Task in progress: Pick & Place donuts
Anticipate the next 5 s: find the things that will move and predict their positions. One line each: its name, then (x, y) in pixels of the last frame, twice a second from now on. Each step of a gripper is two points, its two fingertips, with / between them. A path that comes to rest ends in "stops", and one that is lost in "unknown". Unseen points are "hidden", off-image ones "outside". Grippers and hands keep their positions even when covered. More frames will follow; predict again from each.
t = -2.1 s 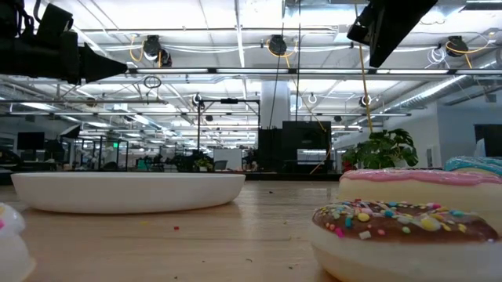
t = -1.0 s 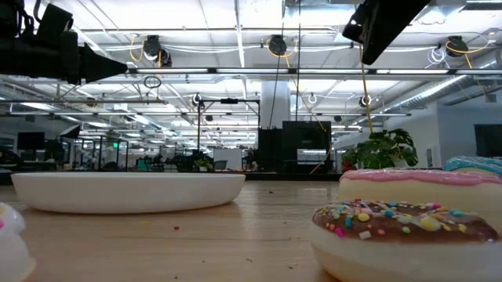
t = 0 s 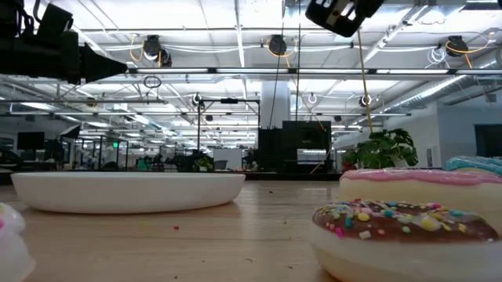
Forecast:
large pink-frosted donut: (427, 200) (427, 200) (427, 200) (427, 200) (427, 200) (427, 200) (427, 200) (427, 200) (427, 200) (428, 199) (430, 160)
robot's right gripper: (352, 2)/(352, 2) (352, 31)/(352, 31) (333, 20)/(327, 27) outside/(310, 40) outside/(309, 41) (387, 22)/(328, 61) (394, 36)/(329, 71) (394, 87)/(325, 105) (398, 167)/(332, 165) (396, 218)/(335, 206) (380, 176)/(376, 177)

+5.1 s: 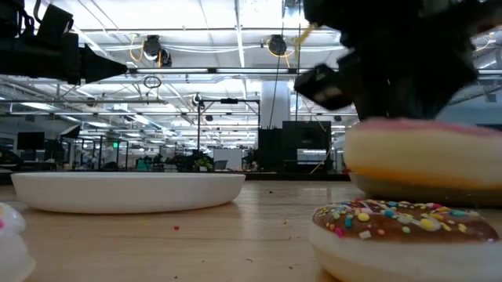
large pink-frosted donut: (430, 154) (390, 12) (380, 1) (371, 2) (374, 42) (386, 121) (401, 152) (415, 161) (422, 167) stops
robot's right gripper: (374, 159)/(368, 160) (359, 6)/(355, 9) outside (349, 2)/(347, 4) (344, 31)/(343, 32) (370, 143)/(369, 143) (375, 140)/(374, 140) (400, 171)/(398, 171) (411, 171)/(394, 172) (400, 143)/(377, 146) (393, 66)/(384, 72)

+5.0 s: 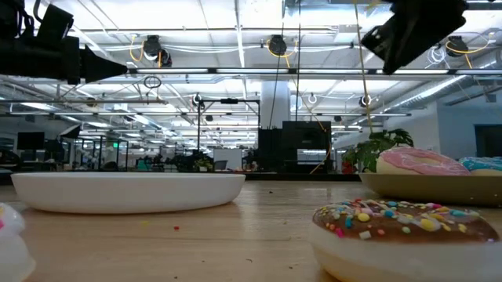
robot's left gripper: (130, 70)/(130, 69) (128, 71)/(129, 71) (128, 75)/(129, 74) (133, 60)/(133, 57) (145, 27)/(144, 24) outside outside outside outside outside outside
robot's right gripper: (393, 63)/(387, 67) (380, 74)/(380, 75) (389, 71)/(389, 71) (395, 50)/(395, 50) (399, 44)/(399, 44) (398, 34)/(398, 34) (410, 13)/(410, 13) stops

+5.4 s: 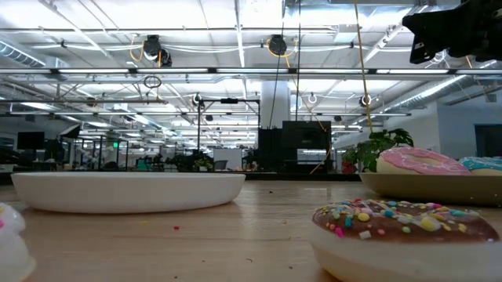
small blue-frosted donut: hidden hidden hidden (85, 53) (126, 97) (173, 164) (172, 168) (176, 181) stops
robot's left gripper: outside outside outside (57, 66)/(53, 64) (146, 108)/(145, 107) (169, 172)/(168, 172) (171, 175)/(170, 175) (174, 172)/(171, 177) (164, 149)/(162, 149) (101, 54)/(96, 36) outside

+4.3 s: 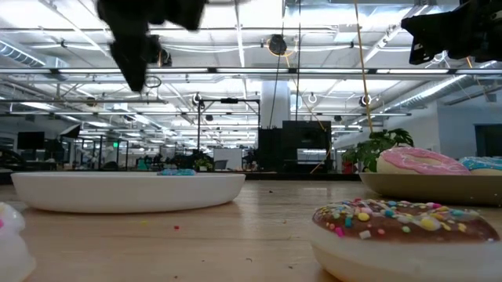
robot's left gripper: (135, 95)/(131, 75) outside outside outside outside outside outside outside outside outside outside

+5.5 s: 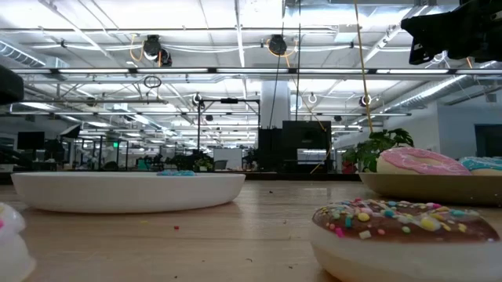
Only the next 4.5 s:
small red-frosted donut: hidden hidden hidden hidden (134, 82) (132, 111) (126, 146) (128, 161) (126, 171) (120, 179)
robot's left gripper: outside outside outside outside (143, 46)/(142, 44) (143, 123)/(142, 122) (134, 153)/(133, 153) (144, 157)/(142, 156) (129, 195)/(124, 195) (143, 167)/(130, 165)

